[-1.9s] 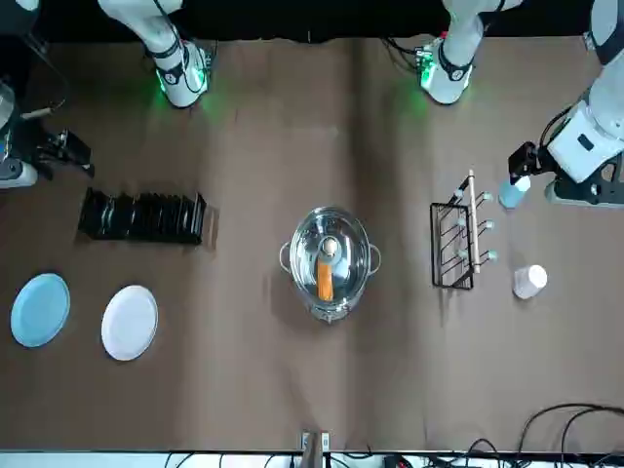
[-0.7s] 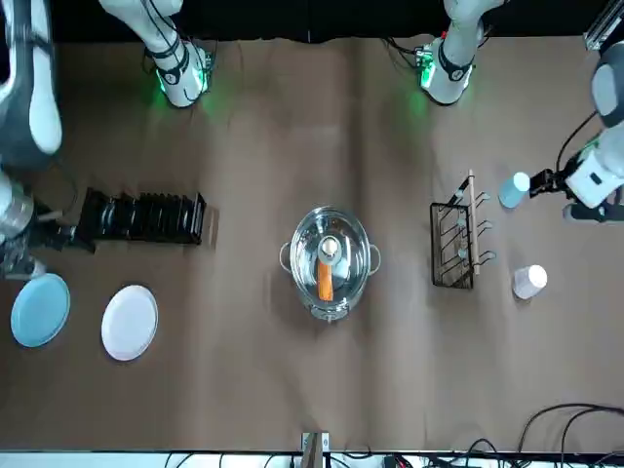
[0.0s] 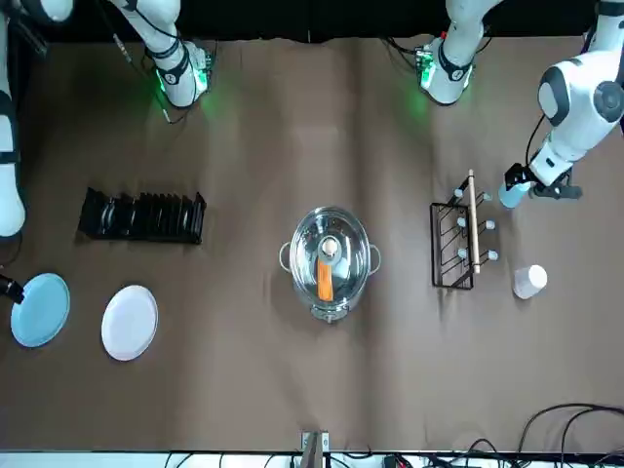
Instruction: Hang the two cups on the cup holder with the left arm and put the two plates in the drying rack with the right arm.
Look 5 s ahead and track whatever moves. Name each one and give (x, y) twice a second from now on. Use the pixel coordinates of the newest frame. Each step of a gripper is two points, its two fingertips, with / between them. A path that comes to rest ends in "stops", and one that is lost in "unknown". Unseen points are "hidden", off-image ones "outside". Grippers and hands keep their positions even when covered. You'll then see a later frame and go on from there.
light blue plate: (40, 310) (40, 310) (40, 310) (40, 310) (44, 309) (49, 307) (53, 300) (53, 262) (59, 235) (70, 219) (83, 214)
light blue cup: (514, 191) (514, 191) (513, 191) (513, 191) (519, 194) (526, 198) (530, 203) (511, 214) (501, 220) (497, 222) (495, 222)
left gripper: (19, 302)/(23, 292) (13, 295)/(17, 286) (20, 294)/(23, 286) (28, 293)/(31, 286) (29, 295)/(32, 287) (28, 298)/(31, 290) (27, 297)/(30, 288) (23, 267)/(26, 258) (34, 244)/(37, 235) (57, 227)/(60, 219) (73, 222)/(75, 215)
right gripper: (517, 192)/(506, 182) (515, 193)/(504, 184) (514, 192)/(506, 185) (513, 191)/(508, 186) (520, 198)/(515, 192) (528, 206)/(523, 199) (533, 214)/(528, 207) (512, 226)/(508, 219) (501, 233)/(497, 226) (498, 236)/(494, 228) (495, 236)/(490, 229)

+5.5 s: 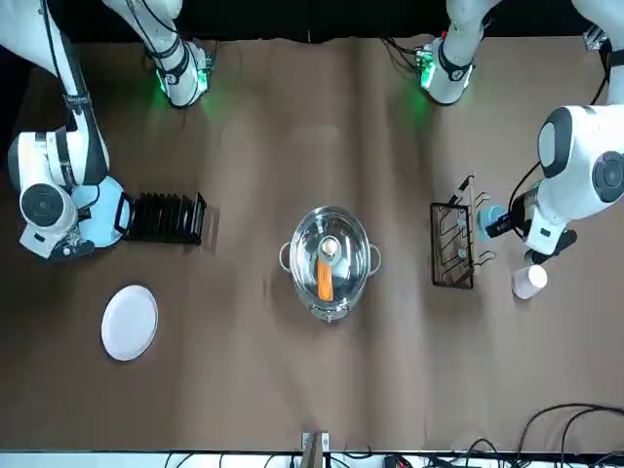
white plate: (130, 323) (130, 323) (130, 323) (130, 323) (130, 323) (130, 323) (127, 324) (122, 301) (88, 255) (79, 226) (99, 208)
left gripper: (89, 217)/(91, 211) (95, 241)/(98, 234) (101, 265)/(105, 257) (116, 304)/(120, 296) (108, 313)/(113, 304) (110, 318)/(115, 311) (103, 316)/(108, 308) (91, 295)/(95, 286) (59, 254)/(61, 245) (65, 231)/(67, 222) (94, 213)/(96, 204)
right gripper: (490, 237)/(486, 229) (497, 242)/(493, 234) (504, 247)/(500, 239) (523, 257)/(518, 248) (522, 282)/(518, 273) (525, 286)/(520, 276) (519, 284)/(515, 276) (519, 285)/(515, 276) (522, 288)/(518, 279) (523, 289)/(519, 281) (528, 297)/(523, 288)

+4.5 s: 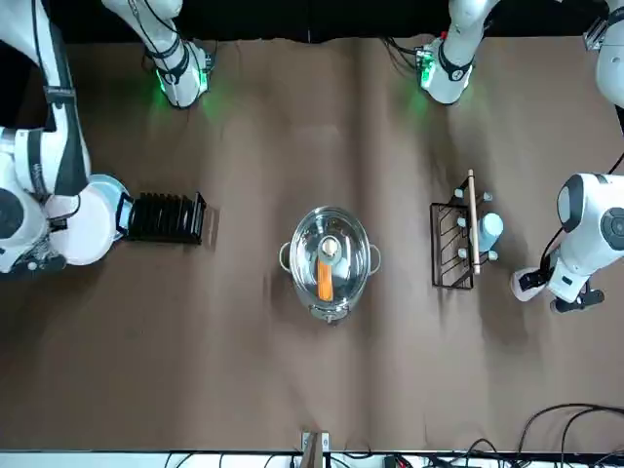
white plate: (78, 224) (99, 208) (103, 206) (113, 206) (116, 207) stops
white cup: (527, 284) (531, 288) (527, 268) (514, 257) (506, 258) (498, 259) (494, 261) (491, 262) stops
left gripper: (65, 229)/(67, 220) (94, 213)/(96, 204) (98, 213)/(100, 205) (106, 214)/(108, 206) (109, 215)/(111, 207) (111, 217)/(113, 208) (110, 219)/(110, 204) (111, 214)/(109, 197) (110, 185)/(110, 168) (111, 172)/(110, 155) (107, 163)/(105, 146)
right gripper: (524, 290)/(519, 281) (528, 296)/(523, 287) (524, 280)/(519, 271) (512, 271)/(506, 262) (502, 272)/(496, 263) (492, 272)/(487, 264) (487, 276)/(482, 267) (484, 276)/(479, 268) (488, 283)/(483, 274) (496, 278)/(491, 267) (501, 252)/(497, 239)

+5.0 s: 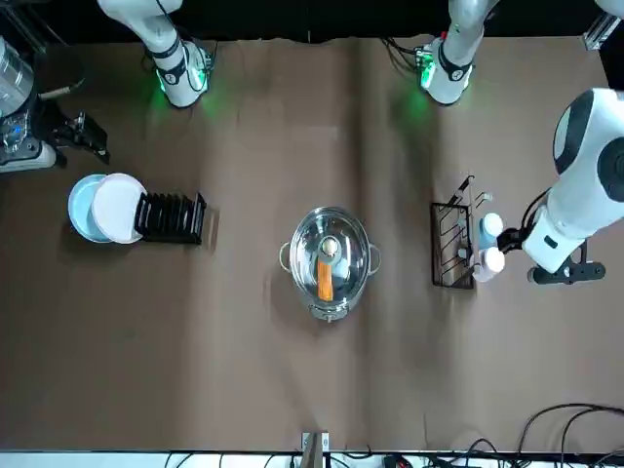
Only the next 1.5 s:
right gripper: (501, 252)/(497, 239) (505, 243)/(501, 229) (520, 216)/(516, 199) (532, 192)/(529, 174)

